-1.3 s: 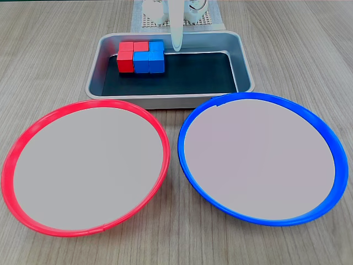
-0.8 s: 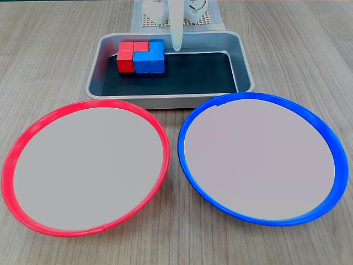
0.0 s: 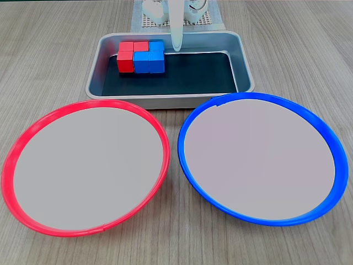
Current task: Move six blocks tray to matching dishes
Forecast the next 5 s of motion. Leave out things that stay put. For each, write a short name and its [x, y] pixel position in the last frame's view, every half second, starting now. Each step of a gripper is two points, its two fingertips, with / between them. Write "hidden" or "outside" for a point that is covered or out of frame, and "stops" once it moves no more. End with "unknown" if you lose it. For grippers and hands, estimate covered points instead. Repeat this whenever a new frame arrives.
red block: [125, 62] [125, 62] [125, 62] [125, 62] [125, 62] [125, 62] [136, 63] [145, 65] [145, 66] [151, 71] [161, 80]
blue block: [141, 62] [141, 62] [141, 62] [141, 62] [141, 62] [141, 62] [152, 65] [160, 67] [161, 68] [167, 70] [182, 73]
blue block: [157, 62] [157, 62] [157, 62] [157, 62] [157, 62] [157, 62] [168, 65] [177, 68] [178, 68] [184, 69] [199, 70]
red block: [127, 52] [127, 52] [127, 52] [127, 52] [127, 52] [127, 52] [139, 53] [150, 53] [153, 54] stops
red block: [142, 52] [142, 52] [142, 52] [142, 52] [142, 52] [142, 52] [154, 53] [165, 55] [168, 55] stops
blue block: [157, 52] [157, 52] [157, 52] [157, 52] [157, 52] [157, 52] [169, 53] [180, 55] [184, 55] stops
white robot gripper: [177, 51]/[177, 48] [146, 49]/[148, 47] [115, 47]/[119, 46] [91, 46]/[96, 46] [94, 47]/[95, 48] [106, 46]/[104, 47] [126, 50]/[125, 52] [138, 47]/[138, 48] [133, 42]/[136, 43] [138, 57]/[142, 58] [158, 69]/[165, 69]

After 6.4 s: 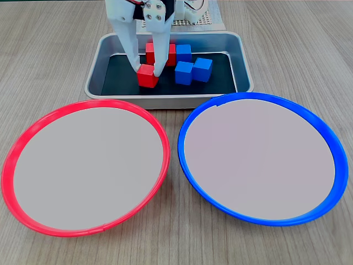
red block: [148, 76] [123, 119] [98, 170] [89, 174] stops
blue block: [184, 73] [184, 73] [184, 73] [181, 72] [178, 72] [188, 69] [232, 103] [251, 163] [243, 174] stops
blue block: [202, 70] [202, 70] [202, 70] [203, 70] [203, 70] [203, 70] [203, 70] [203, 70] [203, 70] [201, 65] [211, 88]
white robot gripper: [138, 72]/[157, 76] [112, 89]/[125, 107] [128, 72]/[143, 86] [154, 52]/[175, 59] [166, 68]/[190, 76] [176, 66]/[198, 72] [221, 79]/[254, 90] [224, 77]/[259, 89] [184, 48]/[210, 57] [187, 60]/[210, 67] [201, 72]/[226, 81]

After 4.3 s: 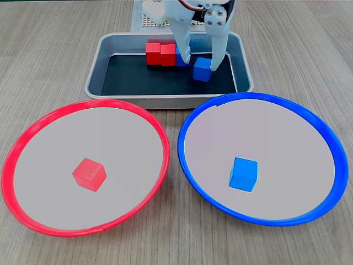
blue block: [243, 174] [243, 174] [244, 175] [244, 177] [244, 178] [244, 178] [244, 178] [244, 178] [244, 178] [245, 179] [247, 181]
blue block: [203, 70] [197, 59] [231, 133] [243, 154] [247, 158] stops
blue block: [184, 55] [184, 55] [184, 55] [184, 55] [184, 55] [184, 55] [184, 50] [186, 52] [195, 61] [236, 99] [276, 161]
white robot gripper: [187, 63]/[213, 71] [186, 56]/[207, 62] [224, 97]/[254, 110] [188, 63]/[207, 69] [162, 34]/[170, 37] [178, 40]/[184, 50] [179, 41]/[188, 53] [179, 44]/[190, 58] [187, 52]/[199, 67] [221, 77]/[238, 93] [217, 83]/[238, 96]

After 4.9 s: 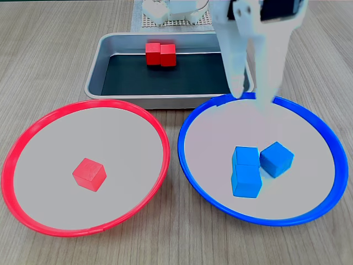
red block: [89, 174] [89, 174] [89, 174] [89, 174] [89, 174] [89, 174] [89, 174] [85, 179] stops
red block: [168, 55] [168, 55] [168, 55] [168, 56] [164, 59] [143, 72] [121, 85] [111, 158] [109, 173] stops
white robot gripper: [237, 98]/[263, 112] [157, 40]/[164, 47] [161, 38]/[170, 52] [163, 44]/[173, 58] [160, 50]/[169, 67] [140, 63]/[145, 79] [120, 76]/[120, 92] [108, 79]/[115, 91] [119, 54]/[149, 61] [132, 53]/[159, 57] [145, 60]/[165, 63]

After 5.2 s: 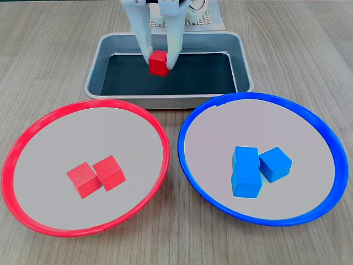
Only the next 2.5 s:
red block: [84, 180] [81, 182] [77, 184] stops
red block: [159, 63] [135, 120] [113, 154] stops
red block: [109, 173] [107, 175] [104, 178] stops
white robot gripper: [149, 63]/[170, 69] [124, 99]/[135, 118] [130, 81]/[133, 94] [176, 34]/[176, 31] [175, 44]/[175, 41] [173, 54]/[173, 50]

